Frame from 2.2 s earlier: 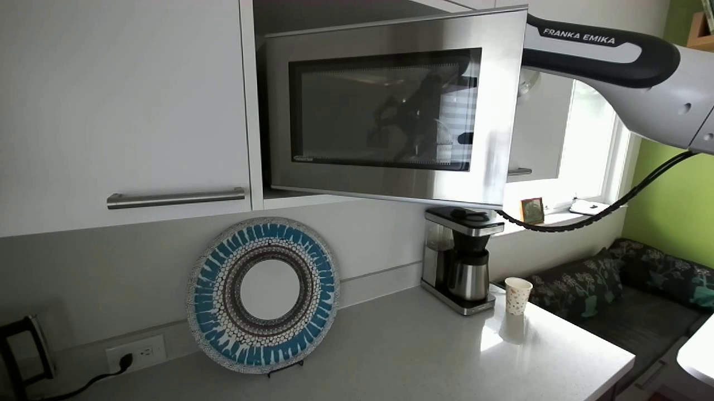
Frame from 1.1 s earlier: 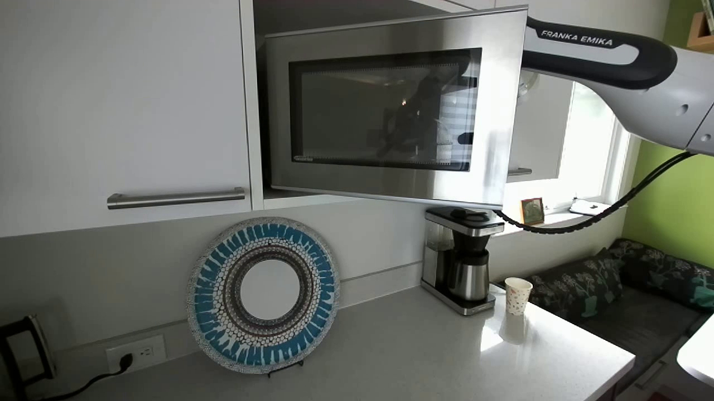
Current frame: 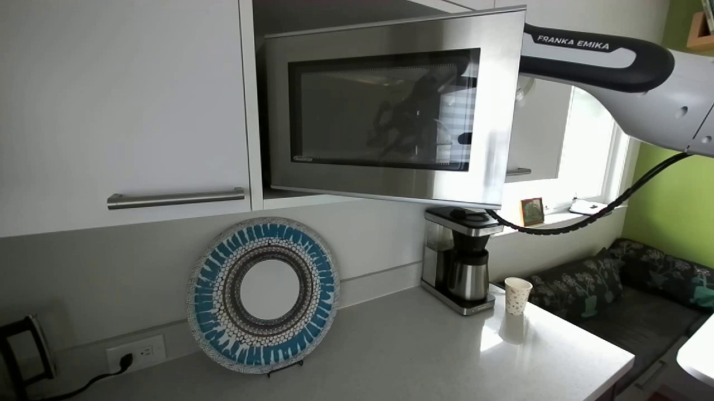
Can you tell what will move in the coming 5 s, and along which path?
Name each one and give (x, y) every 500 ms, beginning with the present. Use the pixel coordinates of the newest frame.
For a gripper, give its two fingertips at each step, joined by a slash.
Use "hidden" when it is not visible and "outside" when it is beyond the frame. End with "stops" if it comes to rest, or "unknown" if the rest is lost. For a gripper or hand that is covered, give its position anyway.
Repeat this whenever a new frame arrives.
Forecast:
gripper: (380, 157)/(369, 146) (374, 152)/(373, 152) (378, 154)/(369, 143) (387, 161)/(365, 130) (385, 151)/(364, 108) (387, 151)/(365, 99) (387, 160)/(362, 113) (385, 164)/(361, 132) (380, 154)/(356, 126) (397, 164)/(370, 145) (396, 153)/(370, 136)

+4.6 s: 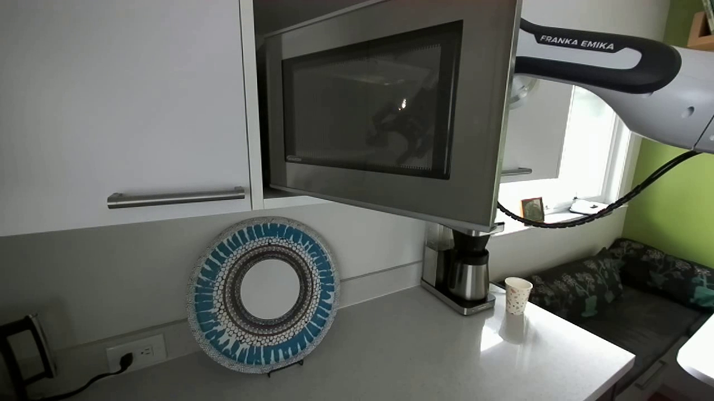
gripper: (397, 164)/(371, 146) (395, 152)/(370, 134) (389, 152)/(363, 135) (386, 153)/(360, 137) (378, 155)/(352, 140) (377, 162)/(360, 153) (373, 157)/(372, 156) (389, 150)/(387, 149) (411, 147)/(409, 146) (438, 164)/(436, 163) (438, 184)/(436, 184)

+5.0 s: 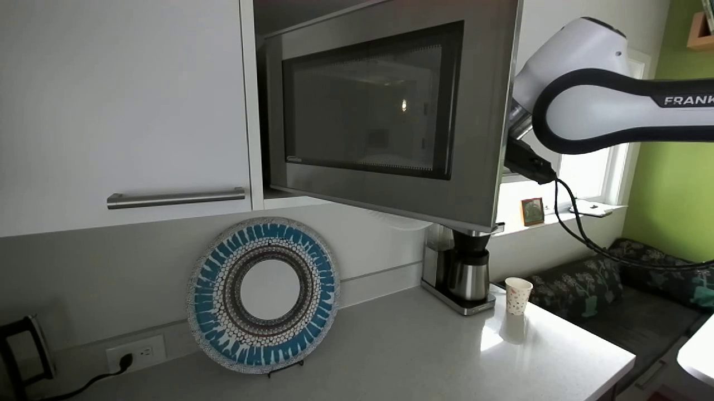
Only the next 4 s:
white paper plate: (413, 203) (420, 206) (450, 267) (452, 301) (447, 323) (464, 356) (472, 387) (465, 392) (465, 392)
gripper: (438, 184)/(436, 184) (443, 188)/(441, 187) (475, 234)/(473, 234) (475, 270)/(473, 270) (471, 298)/(469, 298) (488, 333)/(486, 333) (508, 361)/(502, 360) (543, 354)/(518, 352) (564, 306)/(534, 307)

